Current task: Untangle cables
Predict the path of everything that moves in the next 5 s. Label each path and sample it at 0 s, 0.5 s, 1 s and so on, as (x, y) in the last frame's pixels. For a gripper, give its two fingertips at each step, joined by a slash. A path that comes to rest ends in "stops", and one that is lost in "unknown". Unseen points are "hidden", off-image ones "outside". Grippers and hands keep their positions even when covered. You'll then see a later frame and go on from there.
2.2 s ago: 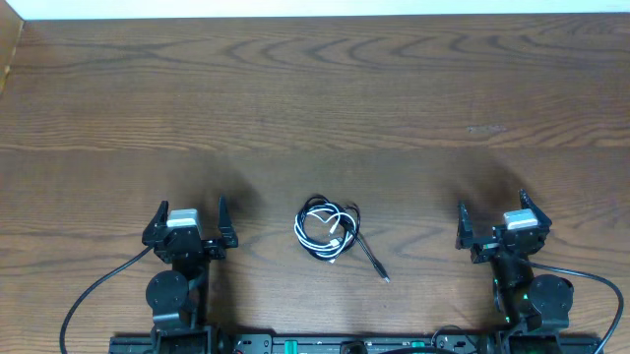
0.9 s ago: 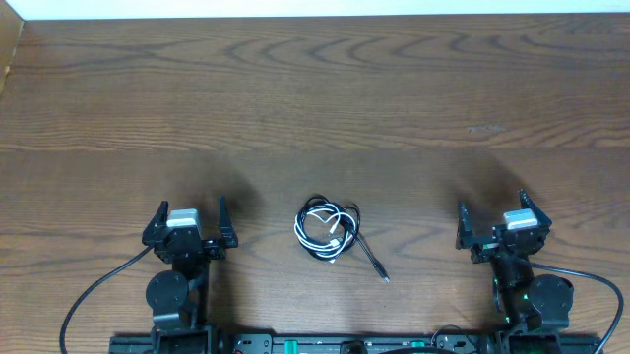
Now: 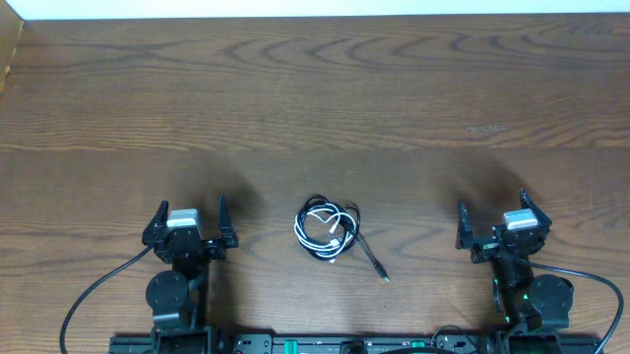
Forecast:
robot's left gripper: (169, 202)/(223, 199) (169, 202)/(223, 199) (169, 202)/(223, 199) (169, 202)/(223, 199) (169, 202)/(223, 199) (169, 202)/(223, 199) (169, 202)/(223, 199) (169, 202)/(223, 199) (169, 202)/(223, 199) (170, 199)/(224, 197) (157, 181)/(216, 183)
robot's right gripper: (462, 202)/(518, 192) (462, 202)/(518, 192) (462, 202)/(518, 192) (462, 202)/(518, 192) (462, 202)/(518, 192) (462, 202)/(518, 192) (462, 202)/(518, 192) (462, 202)/(518, 192) (462, 202)/(517, 192) (460, 202)/(514, 192) (468, 200)/(532, 180)

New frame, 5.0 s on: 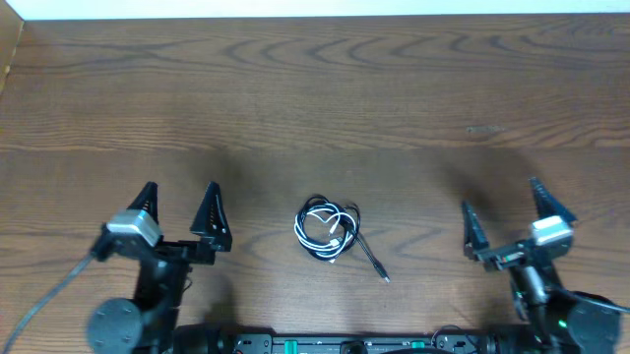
black cable: (334, 232) (334, 232) (334, 232) (334, 232) (334, 232) (332, 233) (327, 235) (321, 235) stops
white cable: (325, 231) (325, 231) (325, 231) (325, 231) (325, 231) (323, 232) (318, 234) (312, 234) stops
robot's left gripper: (157, 181)/(216, 183) (205, 188)/(252, 176) (246, 200)/(248, 199) (262, 227)/(276, 222) (273, 237)/(287, 231) (277, 240)/(292, 234) (280, 243)/(295, 238) (281, 243)/(296, 238) (276, 245)/(302, 235) (273, 236)/(313, 222) (273, 237)/(313, 222)
robot's right gripper: (468, 200)/(532, 180) (456, 166)/(509, 150) (414, 165)/(437, 167) (383, 189)/(395, 190) (352, 208)/(368, 206) (344, 223)/(349, 222) (333, 229)/(346, 226) (337, 218)/(346, 216) (330, 228)/(337, 226) (324, 216)/(333, 214) (323, 212)/(334, 209)

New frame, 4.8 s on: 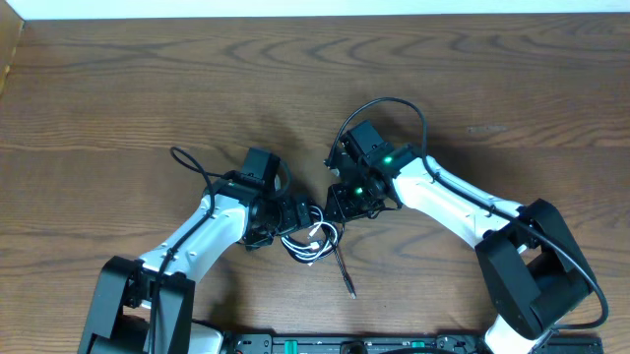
black cable: (317, 238) (317, 238) (317, 238) (316, 238) (314, 238) (311, 231) (318, 212) (320, 218) (309, 211) stops
white cable: (309, 236) (309, 236) (309, 236) (307, 236) (305, 236) (304, 225) (310, 206) (315, 212) (302, 204) stops
robot's left gripper: (273, 237)/(313, 222) (273, 237)/(313, 222) (273, 237)/(313, 222) (259, 234)/(299, 219) (257, 244)/(283, 233) (281, 220)/(283, 220) (292, 195)/(293, 195) (307, 196)/(308, 196) (287, 188)/(288, 188) stops
robot's right gripper: (326, 217)/(336, 215) (325, 207)/(337, 204) (327, 207)/(351, 201) (331, 210)/(353, 205) (332, 212)/(344, 208) (322, 209)/(337, 203) (336, 179)/(345, 180) (331, 193)/(336, 194) (324, 201)/(327, 201) (324, 183)/(327, 184) (326, 186)/(328, 186)

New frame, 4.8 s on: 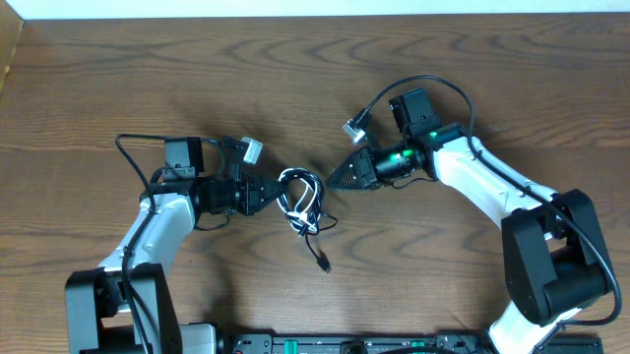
robot's right gripper: (327, 184)/(330, 184) (323, 189)/(326, 189) (318, 194)/(321, 193) (320, 193)/(322, 193) (325, 192)/(327, 192) (330, 189)/(330, 189) (321, 188)/(322, 188) (309, 182)/(313, 180) (310, 179)/(318, 176) (366, 181)/(373, 179) (379, 180)/(393, 175)

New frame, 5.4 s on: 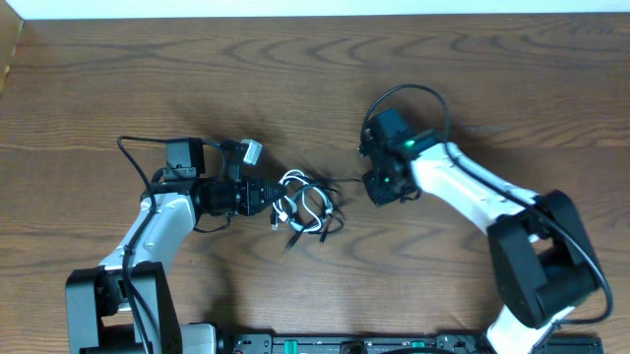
black cable: (313, 206) (309, 212) (317, 217) (328, 221) (330, 220) (333, 218) (337, 217) (340, 217) (341, 217) (343, 217) (347, 209)
white cable: (303, 202) (302, 205) (310, 212) (322, 218) (325, 217) (328, 214) (332, 212) (337, 211) stops
robot's left gripper: (284, 189)/(285, 190) (280, 190)/(281, 190) (287, 203)/(300, 202) (291, 214)/(307, 215) (301, 214)/(308, 213) (303, 211)/(309, 210) (311, 208)/(313, 208) (317, 204)/(319, 204) stops
robot's right gripper: (372, 196)/(388, 189) (353, 196)/(366, 190) (360, 195)/(373, 189) (359, 196)/(374, 189) (359, 197)/(375, 190) (359, 199)/(376, 192) (361, 200)/(380, 192) (361, 200)/(382, 189) (363, 197)/(382, 188) (367, 190)/(385, 181) (393, 181)/(416, 170)

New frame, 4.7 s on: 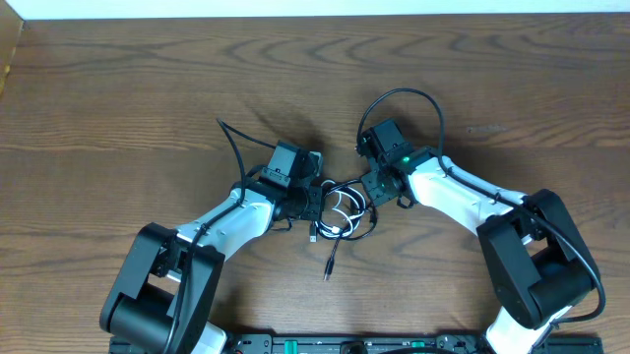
black cable: (344, 217) (349, 206) (351, 205) (356, 201) (363, 197) stops
robot's left gripper: (320, 205)/(321, 205) (320, 205)/(321, 205) (320, 205)/(321, 205) (319, 205)/(322, 205) (300, 206)/(309, 207) (281, 216)/(295, 217) stops
robot's right gripper: (373, 190)/(392, 180) (398, 179)/(422, 169) (399, 179)/(416, 169) (405, 177)/(405, 177) (409, 175)/(409, 175) (386, 186)/(409, 174) (371, 189)/(377, 188) (368, 196)/(374, 199) (366, 198)/(369, 200) (366, 197)/(373, 204) (364, 201)/(369, 207)

